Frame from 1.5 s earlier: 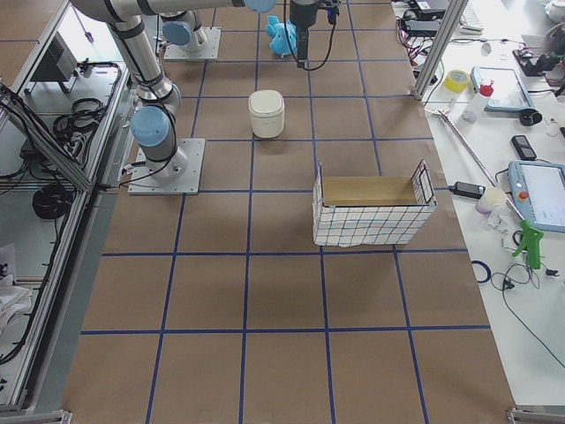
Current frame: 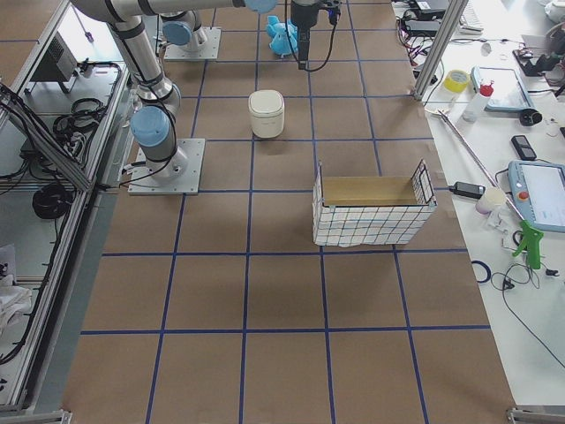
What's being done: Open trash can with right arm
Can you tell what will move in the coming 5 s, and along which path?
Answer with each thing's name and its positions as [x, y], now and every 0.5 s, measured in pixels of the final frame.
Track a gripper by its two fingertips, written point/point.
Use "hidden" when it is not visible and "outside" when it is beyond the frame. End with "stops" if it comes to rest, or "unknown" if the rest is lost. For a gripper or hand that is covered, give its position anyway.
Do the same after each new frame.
black robot gripper: [302, 70]/[302, 68] [303, 71]/[303, 69] [305, 71]/[305, 69] [305, 72]/[305, 70] [302, 71]/[302, 69] [298, 70]/[298, 68] [290, 73]/[290, 71] [281, 76]/[281, 74] [274, 79]/[274, 77] [271, 89]/[271, 87] [268, 98]/[268, 96]

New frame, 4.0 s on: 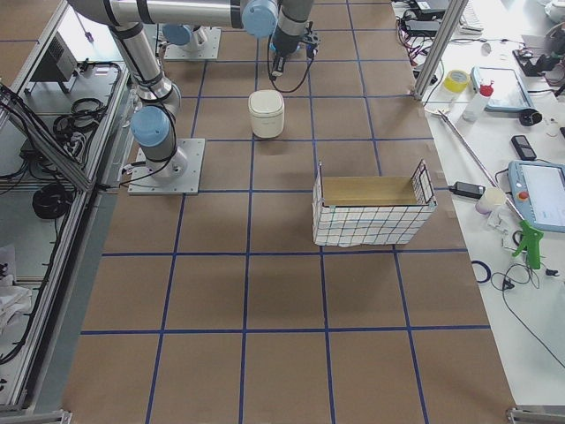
black robot gripper: [274, 79]/[274, 77] [271, 88]/[271, 86] [268, 97]/[268, 96] [266, 107]/[266, 105] [264, 110]/[264, 108] [266, 109]/[266, 108] [274, 101]/[274, 100] [286, 87]/[286, 85] [298, 73]/[298, 71] [300, 69]/[300, 68] [300, 69]/[300, 67]

